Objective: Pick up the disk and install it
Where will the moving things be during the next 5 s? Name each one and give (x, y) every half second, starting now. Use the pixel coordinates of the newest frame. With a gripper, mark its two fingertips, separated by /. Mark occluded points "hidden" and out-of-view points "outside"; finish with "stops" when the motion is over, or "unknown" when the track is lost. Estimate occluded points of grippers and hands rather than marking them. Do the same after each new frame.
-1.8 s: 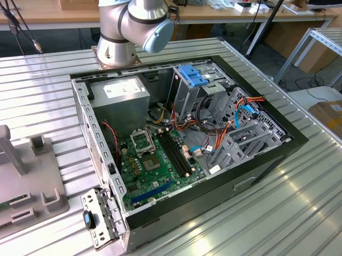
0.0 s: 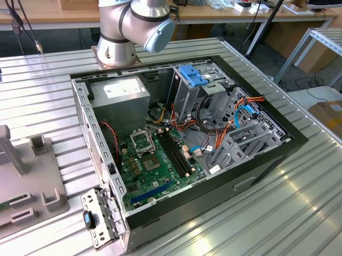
hard disk in blue caddy: (0, 75) (0, 65) (1, 56) (1, 47) (3, 42) (5, 37) (11, 36) (14, 35) (20, 34) (27, 33) (35, 32)
gripper: outside outside outside outside outside outside outside outside outside outside outside/(11, 9)

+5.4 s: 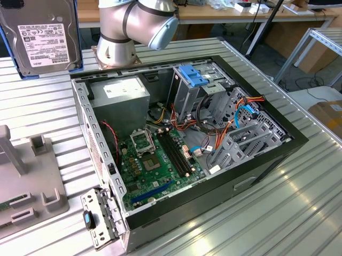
hard disk in blue caddy: (42, 31) (47, 31) (54, 30) (63, 29) (76, 28) (90, 26) (103, 25) (109, 25) (114, 25) (120, 31) (128, 40)
gripper: outside/(20, 9) outside/(25, 9) outside/(31, 9) outside/(45, 9) outside/(58, 8) outside/(76, 8) outside/(93, 7) outside/(102, 7) (98, 0)/(103, 8) (103, 6)/(109, 15) (112, 16)/(119, 25)

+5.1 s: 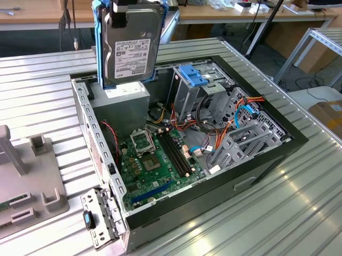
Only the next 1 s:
hard disk in blue caddy: (129, 42) (134, 48) (137, 51)
gripper: (113, 17)/(120, 27) (118, 22)/(125, 33) (123, 28)/(130, 39)

